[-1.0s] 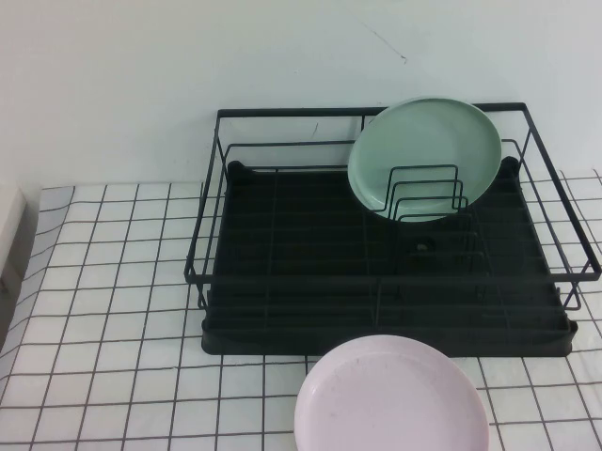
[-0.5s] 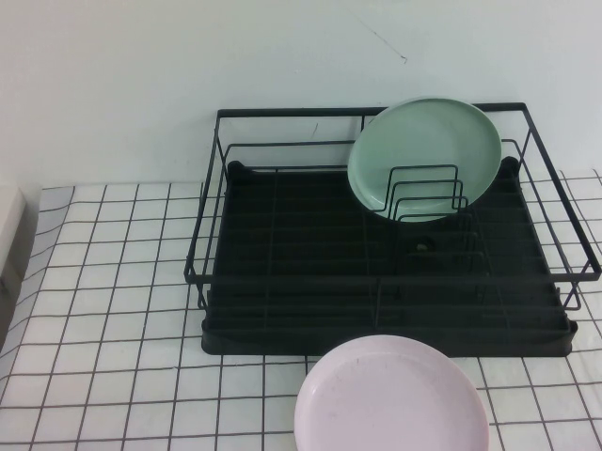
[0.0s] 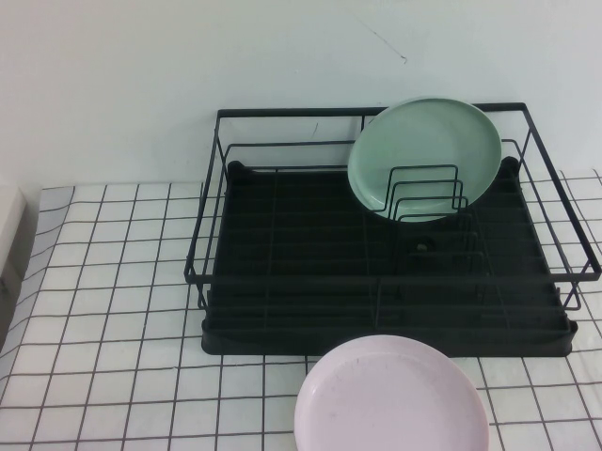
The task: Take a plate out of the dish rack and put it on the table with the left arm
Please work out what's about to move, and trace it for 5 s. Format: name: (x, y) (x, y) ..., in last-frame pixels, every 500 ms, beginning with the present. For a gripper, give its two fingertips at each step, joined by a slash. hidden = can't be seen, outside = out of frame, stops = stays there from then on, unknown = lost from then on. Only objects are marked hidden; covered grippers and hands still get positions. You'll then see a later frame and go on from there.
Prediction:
robot's left gripper: outside outside outside outside outside (70, 148)/(70, 148) (289, 74)/(317, 93) (329, 104)/(359, 124) (367, 94)/(401, 123) (368, 117)/(398, 140) (379, 120)/(381, 121)

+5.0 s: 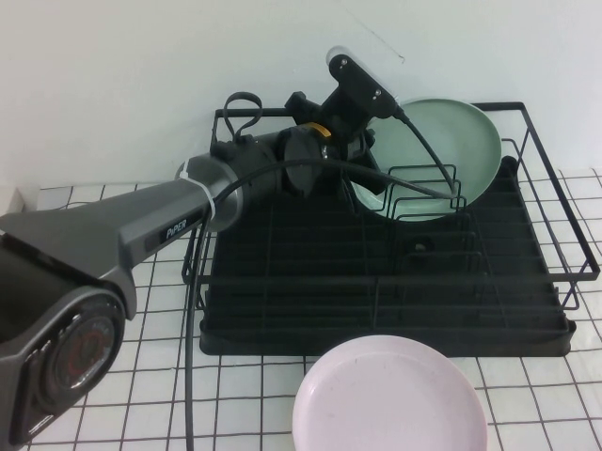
mint green plate: (425, 161) (428, 118) (444, 79) (402, 236) (403, 398) (394, 406) (392, 424) stops
robot's left gripper: (379, 120)/(381, 121) (387, 69)/(388, 70) outside (348, 108)/(348, 109) (354, 302)/(355, 302) (345, 322)/(346, 323) (329, 315)/(356, 331) (308, 171)/(309, 171) (259, 134)/(259, 134) (78, 162)/(79, 162) outside

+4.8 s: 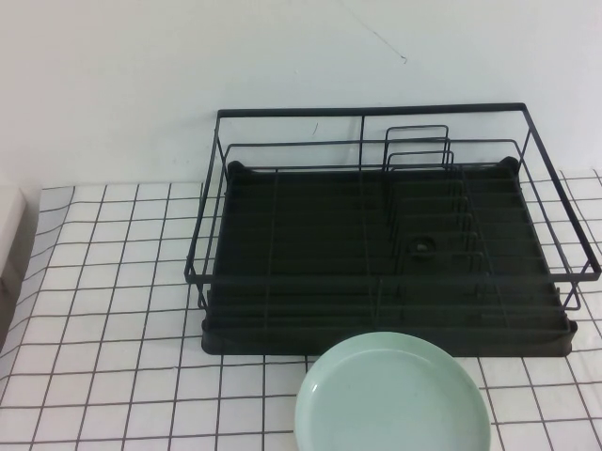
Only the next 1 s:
robot's left gripper: outside (15, 430)/(15, 430) (11, 443)/(11, 443)

